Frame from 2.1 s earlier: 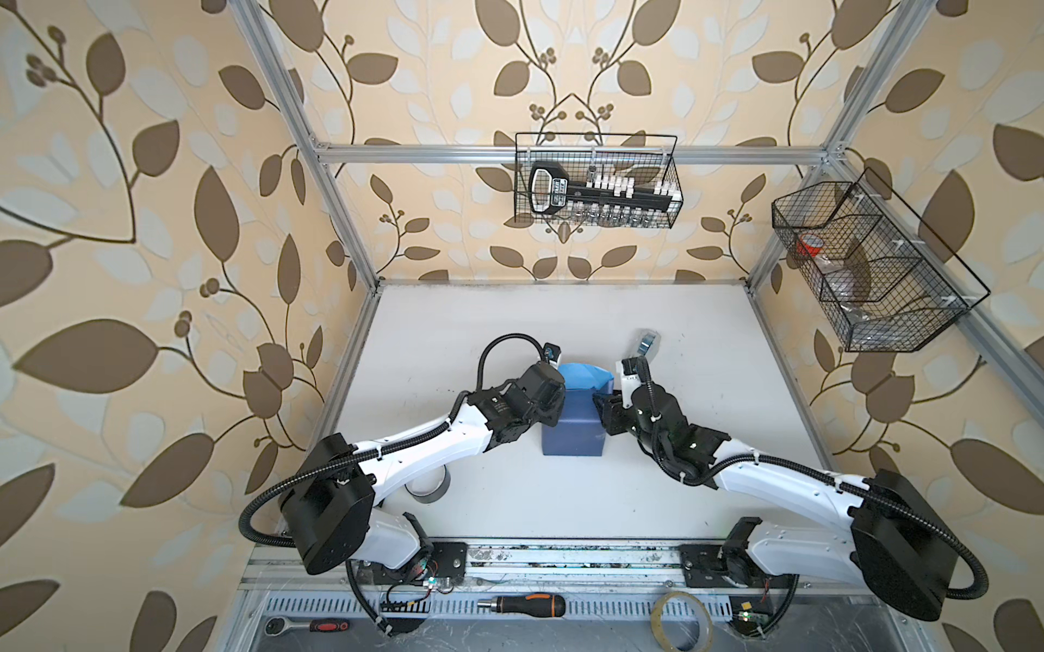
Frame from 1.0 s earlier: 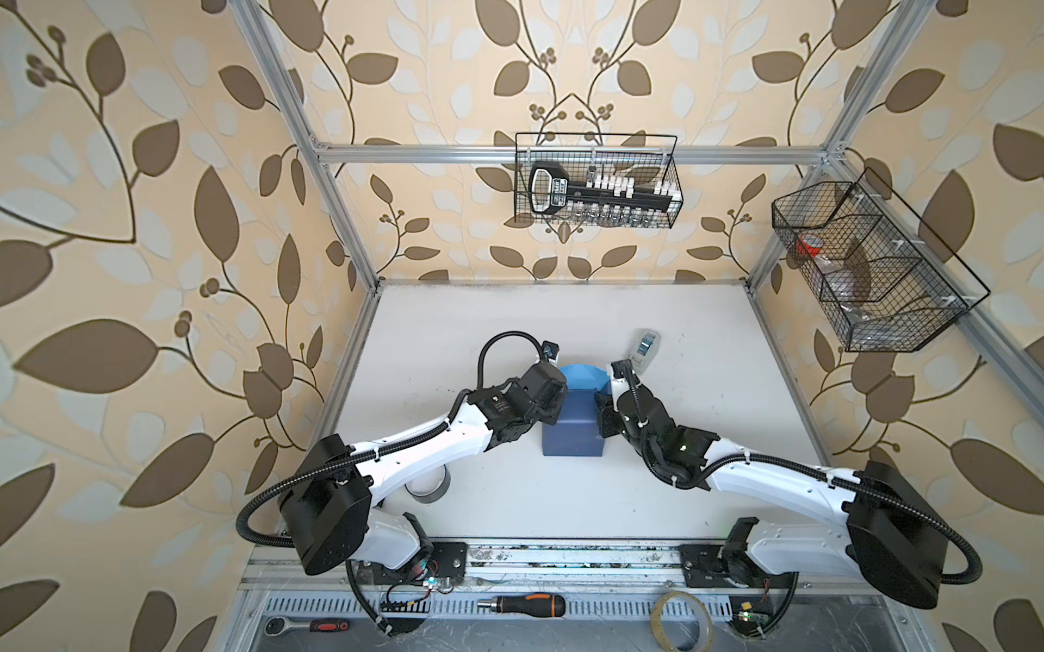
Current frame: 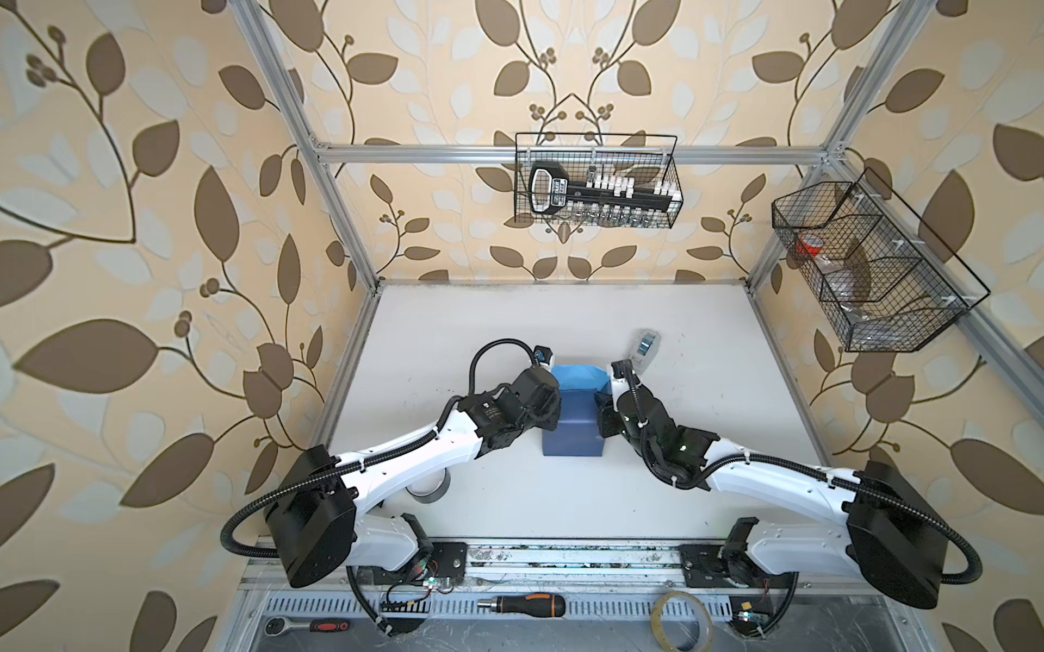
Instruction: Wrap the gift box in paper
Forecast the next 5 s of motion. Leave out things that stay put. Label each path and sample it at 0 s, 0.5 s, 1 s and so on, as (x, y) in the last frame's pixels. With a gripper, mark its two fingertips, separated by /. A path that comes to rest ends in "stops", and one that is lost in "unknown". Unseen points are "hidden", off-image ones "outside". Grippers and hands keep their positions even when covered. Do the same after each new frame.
right gripper: (595, 394)/(604, 414) (595, 395)/(607, 416) (626, 378)/(641, 403) (606, 389)/(619, 409) (595, 394)/(610, 411) (591, 392)/(607, 411) stops

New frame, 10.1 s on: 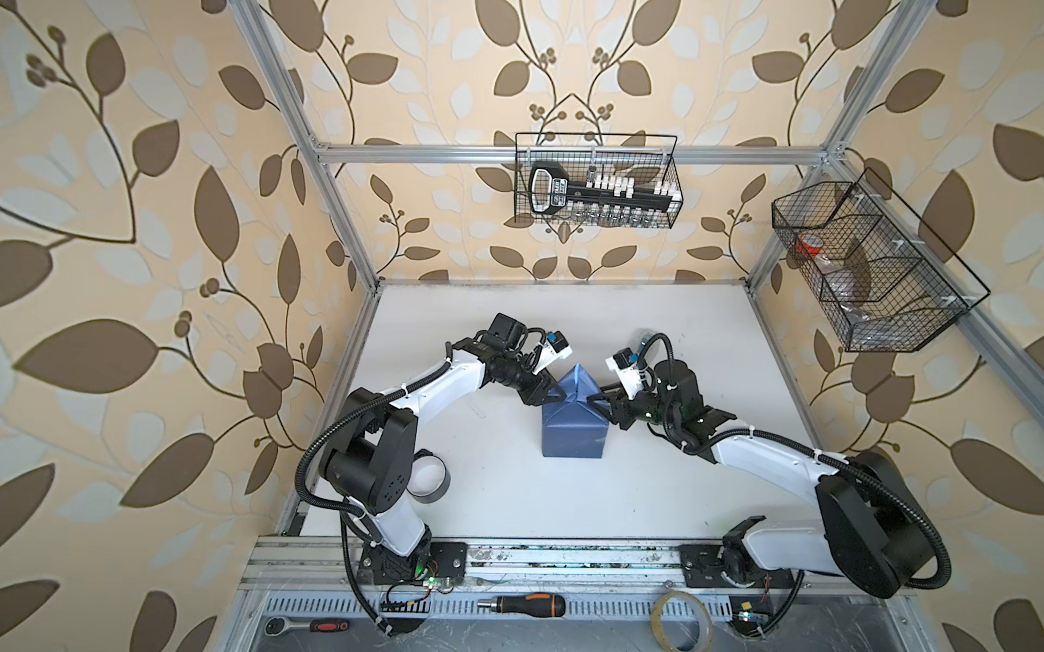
left gripper: (566, 394)/(558, 399) (568, 393)/(559, 398) (568, 393)/(559, 396) (568, 393)/(559, 396) (568, 393)/(559, 396) (567, 392)/(554, 397) (567, 392)/(542, 403) (567, 396)/(539, 412) (566, 404)/(539, 421) (567, 413)/(539, 430) (568, 419)/(540, 435)
right gripper: (586, 398)/(608, 419) (581, 394)/(607, 411) (581, 393)/(607, 409) (581, 393)/(607, 408) (581, 393)/(607, 408) (581, 392)/(607, 407) (583, 388)/(597, 402) (590, 383)/(584, 396) (597, 383)/(588, 398) stops

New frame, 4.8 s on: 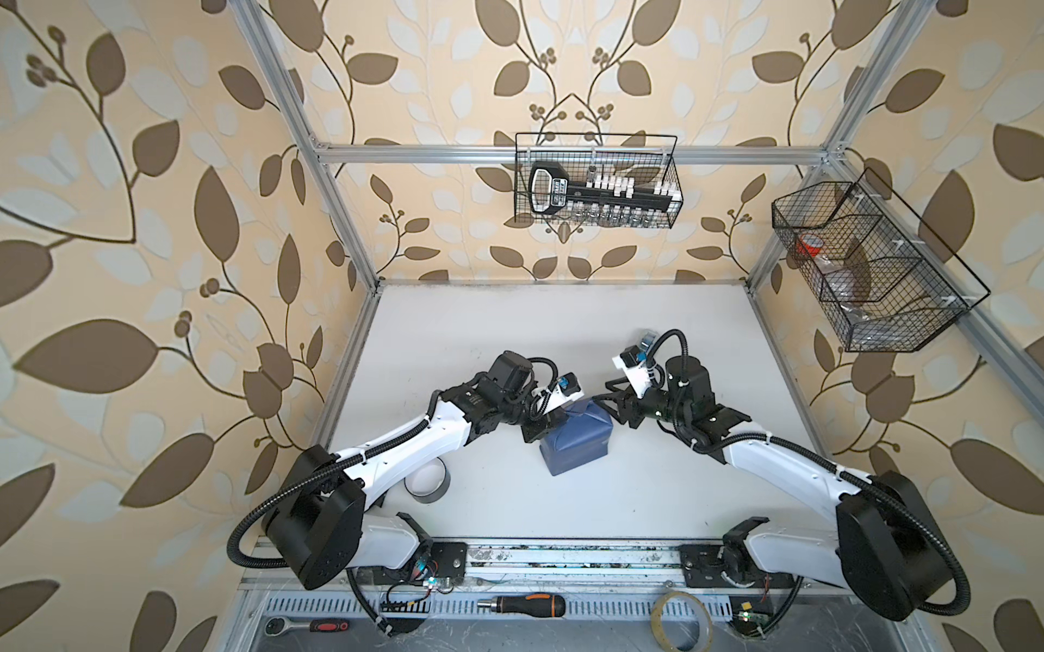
right gripper: (605, 383)/(594, 398) (599, 392)/(596, 408) (592, 401)/(599, 418) (589, 409)/(601, 427) (589, 415)/(603, 433) (589, 416)/(604, 436) (587, 410)/(602, 430) (583, 396)/(599, 415) (592, 410)/(611, 432) (593, 414)/(613, 437) (589, 420)/(609, 443)

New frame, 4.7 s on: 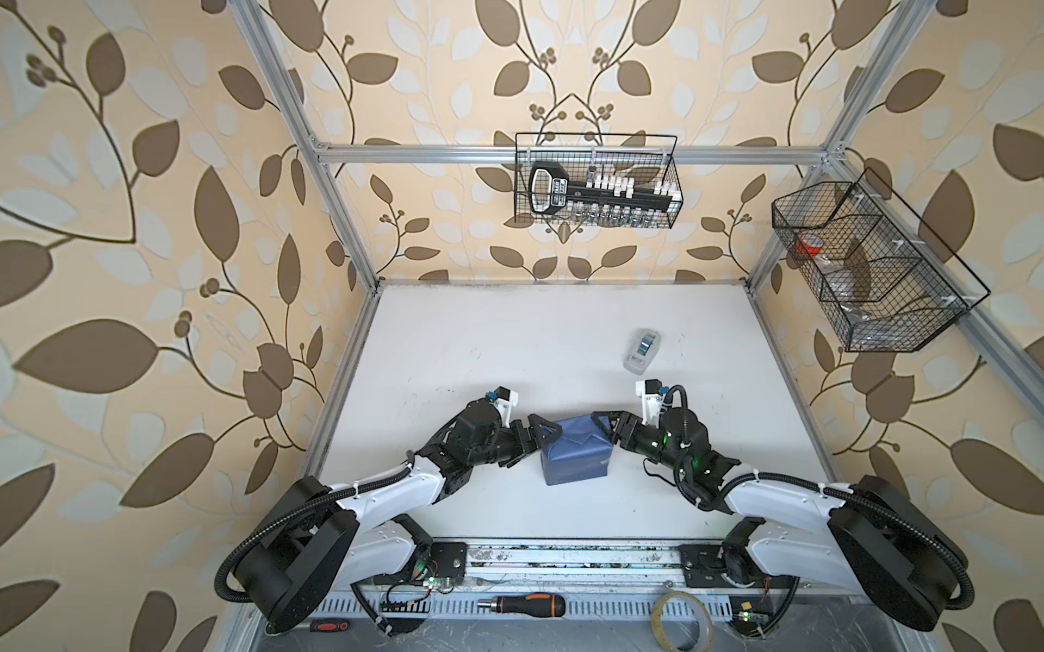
right gripper: (592, 414)/(613, 438) (587, 424)/(607, 445) (586, 429)/(607, 451) (586, 428)/(608, 450) (599, 411)/(621, 433) (651, 363)/(666, 383) (644, 354)/(656, 368) (641, 355)/(648, 360) (638, 354)/(642, 358) (638, 352)/(641, 356) (634, 344)/(637, 348)

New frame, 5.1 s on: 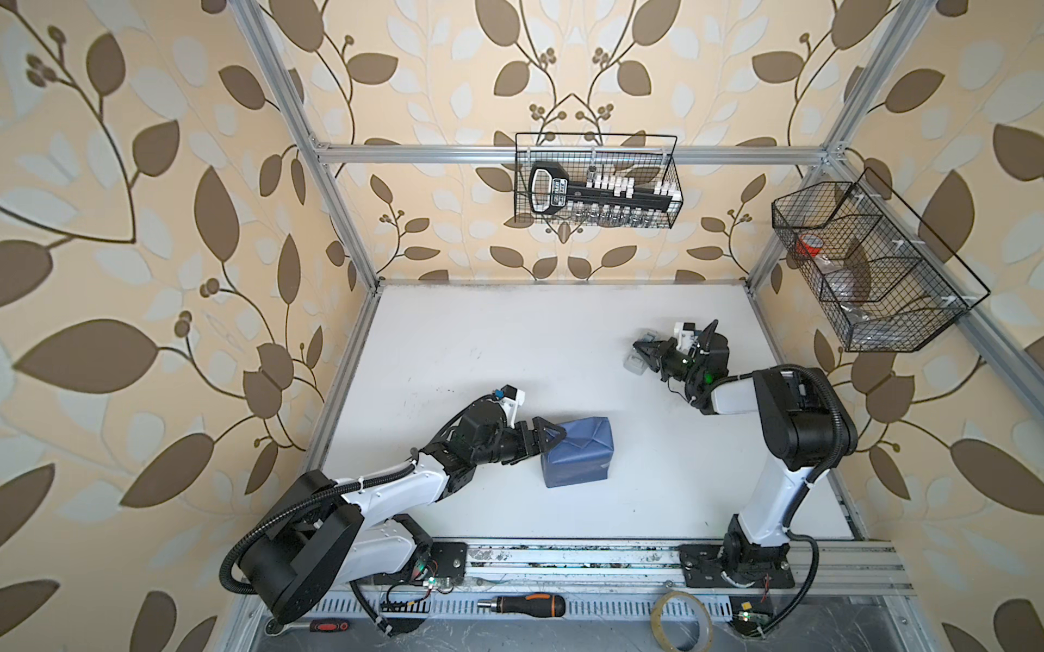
right gripper: (633, 342)/(636, 346) (630, 357)/(633, 360) (629, 368)/(632, 372) (635, 373)/(638, 376) (640, 367)/(643, 370) (618, 394)/(622, 397) (597, 421)/(600, 424) (582, 437)/(585, 440) stops

